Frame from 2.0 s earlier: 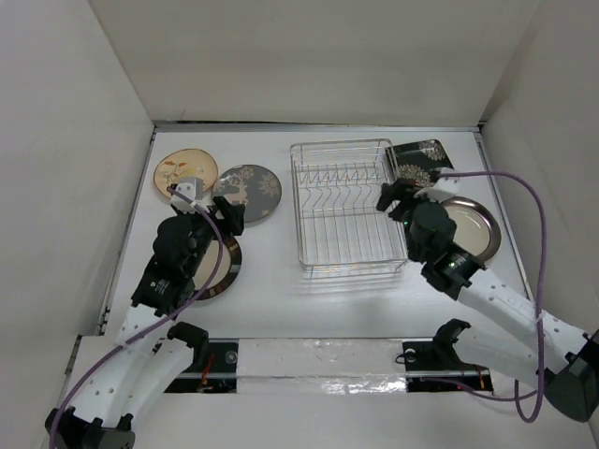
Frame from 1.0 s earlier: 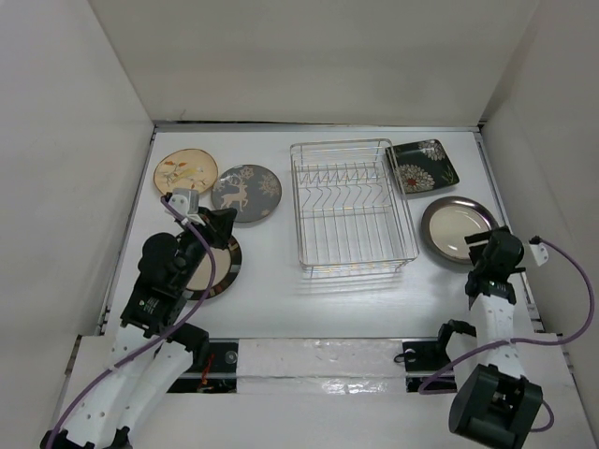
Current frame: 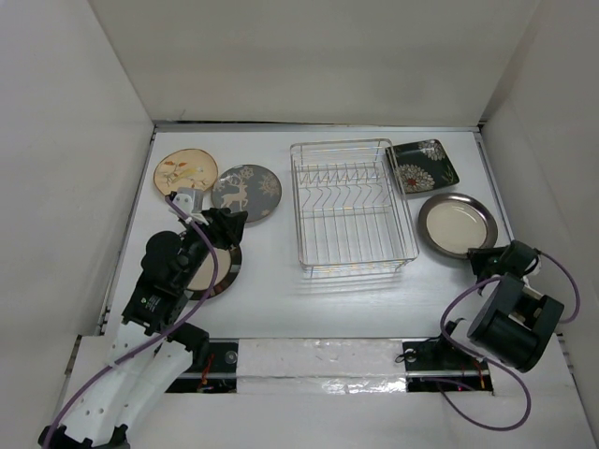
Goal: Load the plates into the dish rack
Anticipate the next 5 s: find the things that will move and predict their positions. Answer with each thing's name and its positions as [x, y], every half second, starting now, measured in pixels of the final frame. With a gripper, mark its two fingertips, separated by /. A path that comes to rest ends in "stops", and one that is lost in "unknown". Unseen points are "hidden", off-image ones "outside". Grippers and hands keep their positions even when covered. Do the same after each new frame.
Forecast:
cream plate with silver rim: [458, 225] [463, 227] [481, 195] [428, 158] [402, 147] [399, 154] [390, 163] [383, 168] stops
robot's right gripper: [470, 248]/[471, 251] [483, 248]/[483, 249] [499, 218]/[499, 220] [453, 141]/[454, 142] [426, 140]/[428, 141] [426, 141]/[428, 141] [412, 146]/[413, 146] [402, 152]/[403, 151] [392, 157]/[405, 156] [438, 143]/[439, 143] [446, 173]/[456, 185]

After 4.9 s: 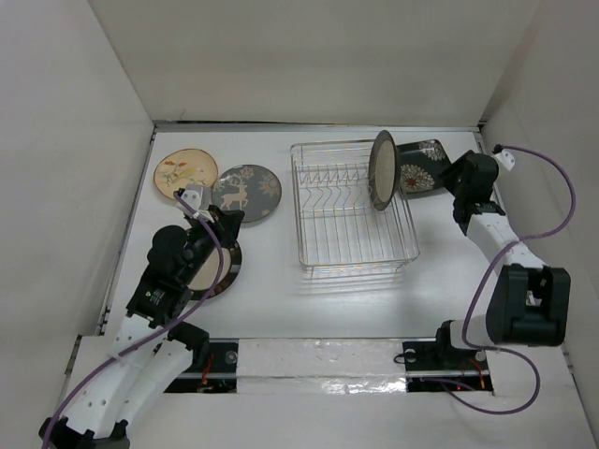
black square floral plate: [422, 166] [422, 166] [421, 164] [423, 168] [448, 143] [402, 112] [370, 123] [375, 132] [379, 142] [378, 156] [375, 165]
robot's right gripper: [448, 167]/[458, 177] [439, 188]/[446, 201] [432, 178]/[436, 188] [433, 186]/[433, 186] [470, 167]/[471, 167] [435, 122]/[435, 122] [383, 128]/[384, 128] [390, 125]/[391, 125] [396, 138]/[397, 138] [390, 153]/[391, 153] [383, 169]/[383, 170]

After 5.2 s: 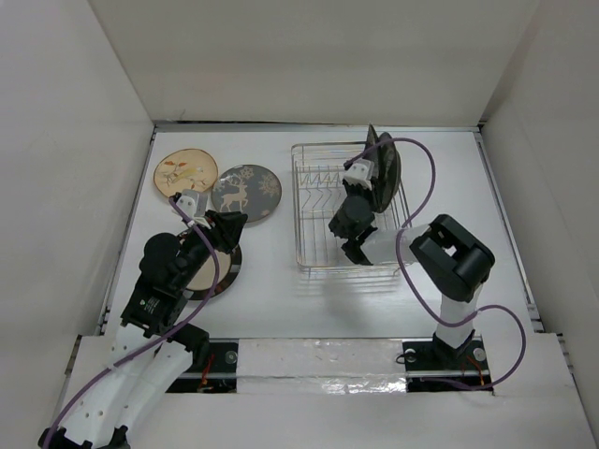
robot's left gripper: [242, 212]/[247, 213] [242, 212]/[247, 213] [246, 210]/[248, 210] [246, 203]/[249, 203] [247, 190]/[249, 189] [217, 194]/[225, 186] [214, 201]/[223, 193] [210, 206]/[220, 199] [218, 202]/[225, 196] [224, 200]/[226, 198] [212, 189]/[213, 188]
robot's right gripper: [378, 178]/[385, 180] [374, 197]/[385, 198] [366, 185]/[385, 187] [328, 168]/[330, 167] [330, 210]/[330, 210] [337, 205]/[337, 205] [342, 205]/[342, 204] stops

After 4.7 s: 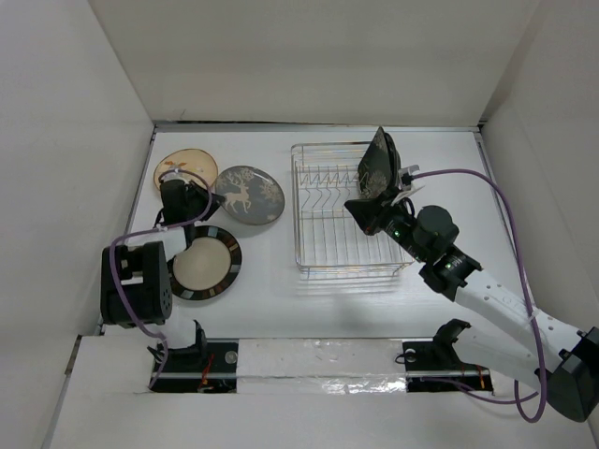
gray reindeer plate: [250, 195] [233, 181] [234, 165] [256, 172] [275, 186] [291, 189] [335, 166] [379, 147] [376, 158] [365, 173] [366, 176]
robot's left gripper: [221, 197]/[222, 196] [204, 187]/[205, 186] [196, 170]/[197, 169] [217, 175]/[218, 174] [237, 186]/[238, 185] [232, 191]/[238, 190] [244, 183]/[258, 184] [256, 197]/[269, 197] [255, 200]/[269, 199] [244, 201]/[259, 199] [224, 206]/[236, 201]
robot's right gripper: [345, 201]/[346, 201] [336, 206]/[345, 202] [313, 212]/[333, 202] [295, 186]/[319, 181] [295, 181]/[314, 173] [295, 184]/[296, 183] [353, 162]/[355, 162] [395, 140]/[398, 140] [387, 152]/[390, 152] [375, 170]/[377, 169] [361, 169]/[387, 171]

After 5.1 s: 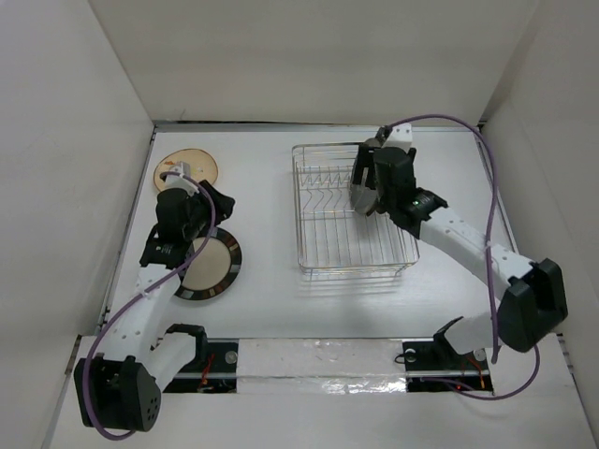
cream plate with dark striped rim: [202, 263] [202, 263] [202, 263] [202, 263] [202, 263] [195, 269] [215, 240] [305, 166] [362, 152] [364, 162] [355, 173]
robot's left gripper: [220, 204]/[232, 199] [212, 176]/[214, 176] [208, 180]/[211, 180] [222, 199]/[226, 200] [221, 201]/[227, 203] [220, 201]/[227, 203] [218, 200]/[225, 202] [218, 201]/[225, 202] [221, 201]/[228, 204] stops
robot's right gripper: [361, 163]/[390, 165] [314, 178]/[314, 178] [221, 224]/[241, 211] [225, 247]/[245, 236] [220, 249]/[230, 244] [219, 244]/[219, 244] [240, 216]/[240, 216] [335, 145]/[335, 145] [387, 145]/[387, 145] [385, 150]/[385, 150] [366, 165]/[366, 165]

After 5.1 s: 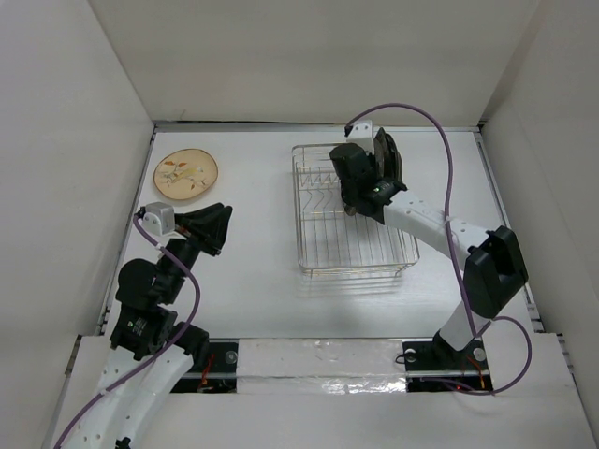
beige plate with painted bird: [185, 174] [185, 174] [185, 174] [185, 174] [185, 174] [187, 173] [193, 169] [199, 167] [210, 158] [233, 172] [247, 181]
robot's left gripper: [223, 202]/[230, 205] [228, 200]/[234, 201] [232, 194]/[239, 192] [187, 198]/[197, 185] [168, 207]/[177, 191] [174, 197]/[180, 184] [177, 186]/[178, 184] [172, 181]/[174, 179] [182, 177]/[183, 175] [207, 191]/[207, 190] [215, 196]/[216, 195]
robot's right gripper: [366, 165]/[366, 165] [345, 167]/[373, 167] [350, 175]/[350, 175] [356, 197]/[356, 197] [368, 193]/[368, 193] [366, 194]/[366, 194] [367, 193]/[367, 193] [358, 197]/[364, 196] [316, 194]/[338, 187] [272, 180]/[294, 170] [268, 179]/[269, 179]

